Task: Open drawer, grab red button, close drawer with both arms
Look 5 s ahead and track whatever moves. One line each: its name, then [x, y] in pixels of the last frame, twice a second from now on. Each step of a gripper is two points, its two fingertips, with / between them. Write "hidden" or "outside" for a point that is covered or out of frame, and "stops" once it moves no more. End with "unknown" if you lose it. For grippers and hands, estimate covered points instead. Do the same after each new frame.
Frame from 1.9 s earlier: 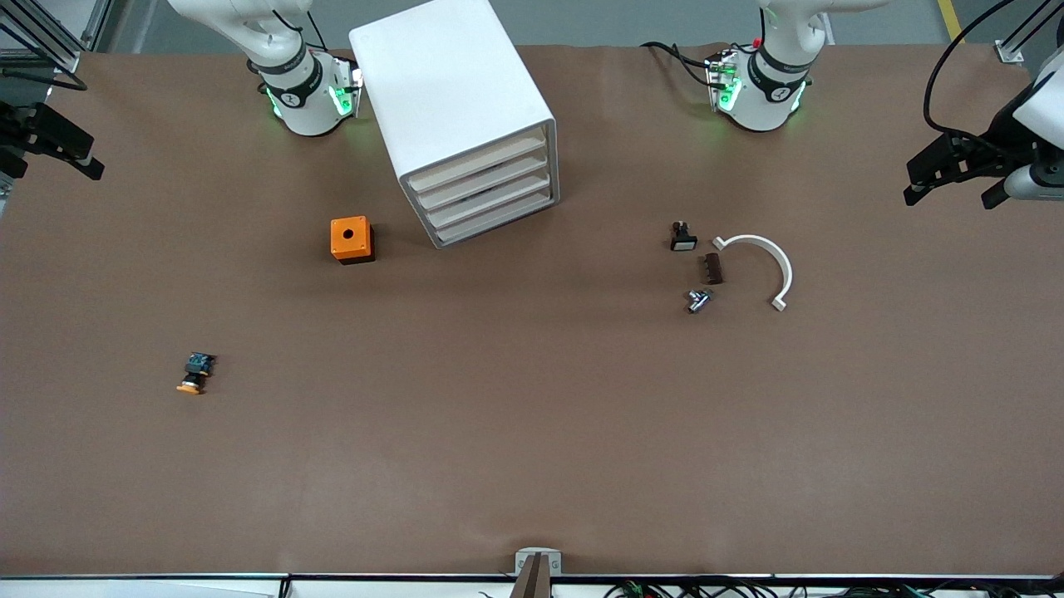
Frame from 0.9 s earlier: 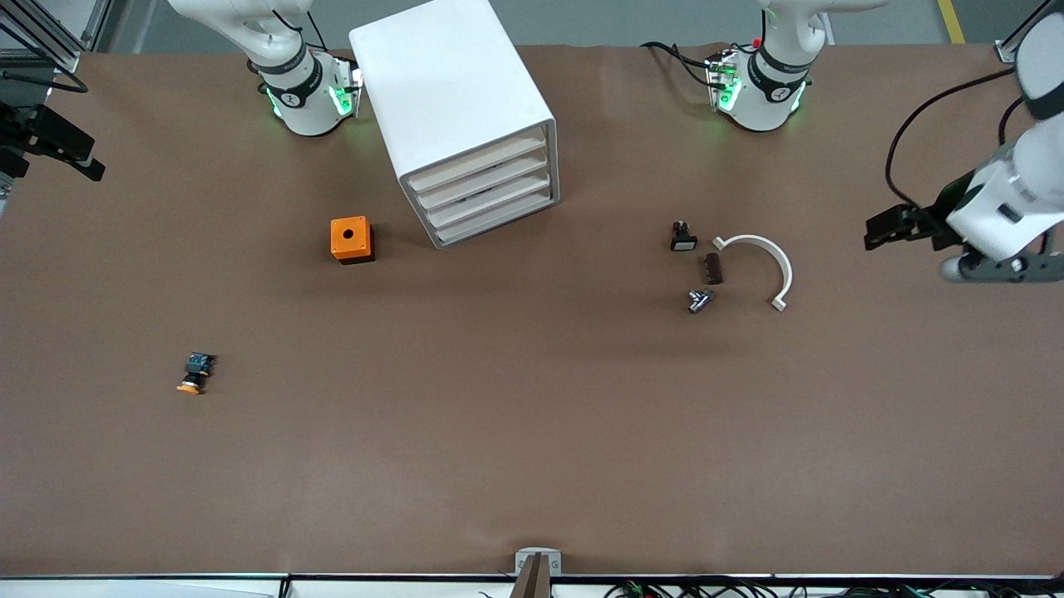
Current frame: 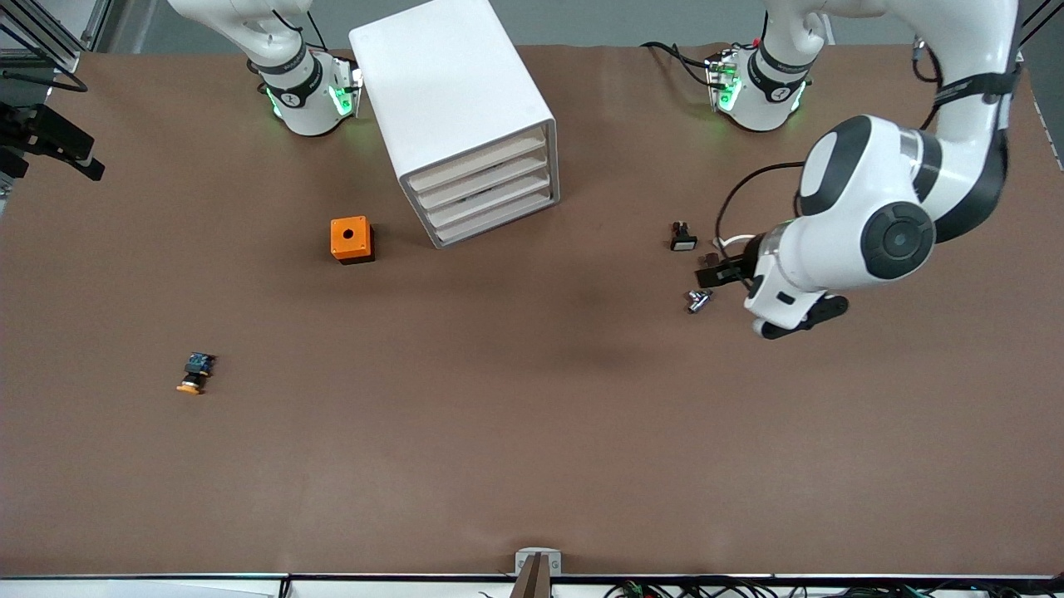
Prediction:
white cabinet drawer: [479, 173] [479, 173] [479, 173] [479, 173] [479, 173] [479, 173] [479, 173] [479, 173] [482, 179] [489, 193] [493, 201]
red push button: hidden hidden hidden hidden hidden hidden hidden hidden [487, 169] [499, 195] [505, 210]
robot's left gripper: [703, 275]/[753, 257] [617, 280]/[648, 240] [563, 258]/[576, 215] [541, 241]/[540, 206] [525, 205]/[524, 184] [520, 182]/[519, 165] [519, 163]/[519, 151] [519, 158]/[519, 152] [522, 164]/[522, 160] [536, 195]/[536, 190] [548, 220]/[548, 214]
robot's right gripper: [27, 171]/[99, 174] [28, 171]/[99, 174] [30, 172]/[101, 175] [30, 174]/[102, 174] [30, 174]/[102, 174] [30, 174]/[102, 174] [30, 174]/[102, 174] [31, 174]/[102, 174] [26, 172]/[99, 172] [65, 206]/[132, 206] [98, 255]/[161, 258]

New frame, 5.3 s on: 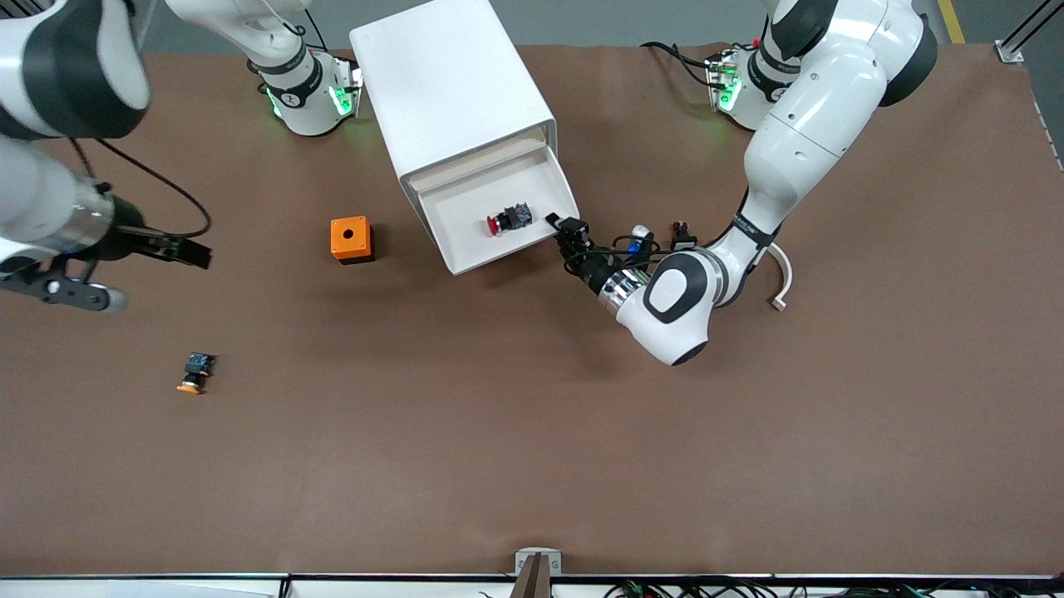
red push button: [509, 219] [509, 223] [509, 223] [509, 223] [509, 223] [509, 223] [509, 223] [513, 226] [443, 253] [366, 299] [289, 348]
robot's left gripper: [548, 224]/[547, 216] [551, 257]/[552, 227] [559, 261]/[568, 226] [576, 290]/[598, 246] [599, 322]/[629, 283] [593, 350]/[631, 320] [590, 355]/[631, 329] [581, 349]/[624, 325] [575, 343]/[618, 320] [534, 310]/[578, 292] [494, 271]/[539, 258]
robot's right gripper: [143, 247]/[204, 261] [280, 216]/[330, 245] [386, 205]/[426, 239] [462, 193]/[495, 229] [493, 205]/[520, 242] [499, 203]/[523, 240] [504, 208]/[523, 237] [513, 213]/[524, 229] [449, 241]/[464, 256] [306, 301]/[328, 310] [249, 353]/[270, 356]

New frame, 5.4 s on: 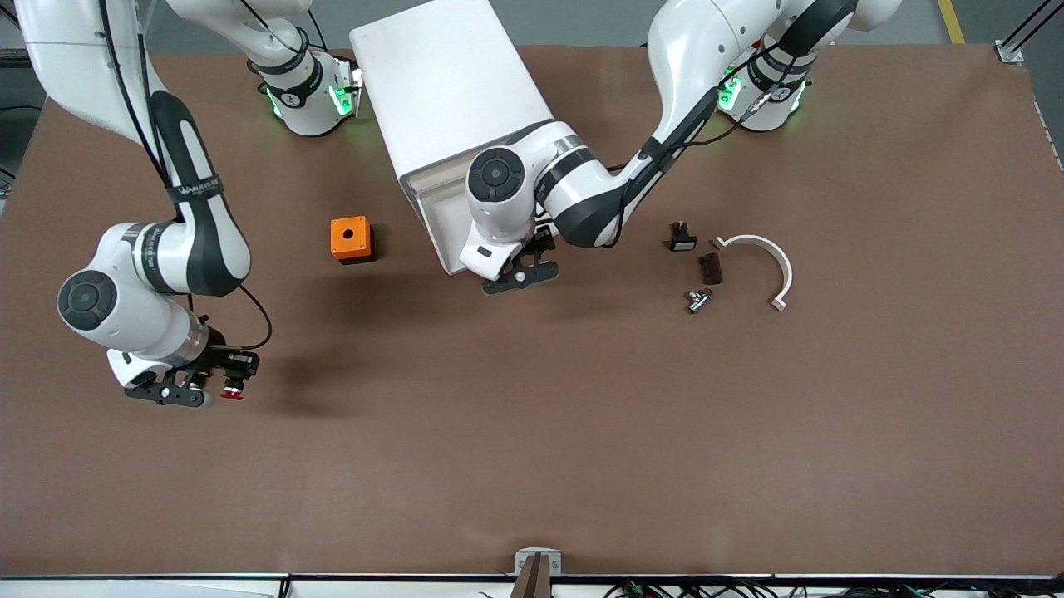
white cabinet drawer: [495, 206] [489, 194] [483, 182] [479, 173] stops
robot's left gripper: [489, 266]/[534, 254] [481, 251]/[525, 239] [470, 228]/[512, 215] [456, 206]/[498, 192] [455, 206]/[497, 192] [468, 243]/[510, 224] [579, 256]/[628, 232] [745, 232]/[806, 222] [852, 209]/[914, 209] [858, 207]/[919, 207] [887, 212]/[953, 212]
robot's right gripper: [231, 367]/[251, 370] [234, 371]/[252, 375] [241, 368]/[259, 371] [232, 365]/[269, 372] [208, 351]/[254, 358] [169, 322]/[221, 323] [110, 279]/[169, 280] [52, 259]/[118, 260] [25, 223]/[94, 225] [10, 185]/[81, 186] [20, 166]/[89, 167]

